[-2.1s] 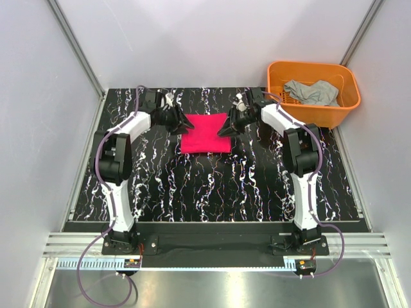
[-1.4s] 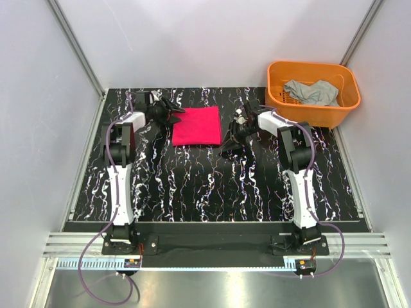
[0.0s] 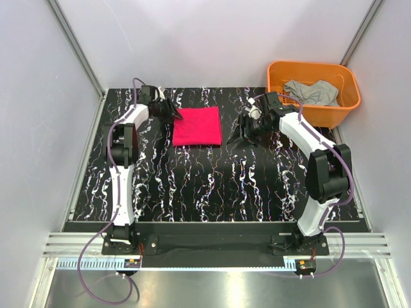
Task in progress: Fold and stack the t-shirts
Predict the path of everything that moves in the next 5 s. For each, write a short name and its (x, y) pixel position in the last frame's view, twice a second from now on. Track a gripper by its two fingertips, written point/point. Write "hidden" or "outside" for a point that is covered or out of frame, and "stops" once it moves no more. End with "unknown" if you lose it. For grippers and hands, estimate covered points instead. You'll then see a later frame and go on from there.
folded red t-shirt: (196, 126) (190, 126) (156, 128) (133, 122) (130, 114) (131, 111) (130, 109) (130, 108) (128, 109) stops
robot's left gripper: (177, 122)/(182, 118) (172, 123)/(172, 123) (133, 131)/(133, 131) (114, 114)/(114, 114) (114, 104)/(114, 104) (114, 103)/(114, 103) (113, 101)/(113, 101) (113, 102)/(113, 102) (109, 109)/(112, 97) (93, 98)/(103, 81) (145, 136)/(162, 125)
robot's right gripper: (228, 145)/(235, 149) (230, 149)/(236, 153) (230, 153)/(236, 158) (229, 154)/(236, 160) (228, 154)/(235, 160) (228, 155)/(235, 161) (228, 155)/(235, 161) (228, 156)/(235, 161) (228, 155)/(235, 161) (229, 160)/(236, 166) (232, 167)/(240, 174)

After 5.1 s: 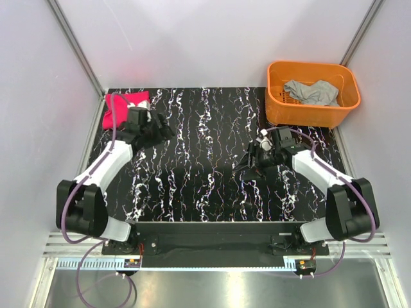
robot's left gripper: (158, 141)/(172, 134) (128, 112)/(128, 112) (113, 113)/(113, 113) (112, 110)/(112, 110) (109, 111)/(109, 111) (108, 110)/(108, 110) (108, 109)/(108, 109) (108, 107)/(108, 107) (107, 109)/(107, 109) (105, 108)/(104, 107) (133, 111)/(134, 108)
robot's right gripper: (233, 171)/(241, 177) (235, 169)/(242, 176) (232, 163)/(239, 170) (231, 162)/(238, 169) (230, 161)/(237, 169) (230, 161)/(237, 170) (230, 160)/(237, 168) (230, 159)/(237, 167) (230, 158)/(237, 167) (231, 157)/(237, 166) (233, 167)/(241, 175)

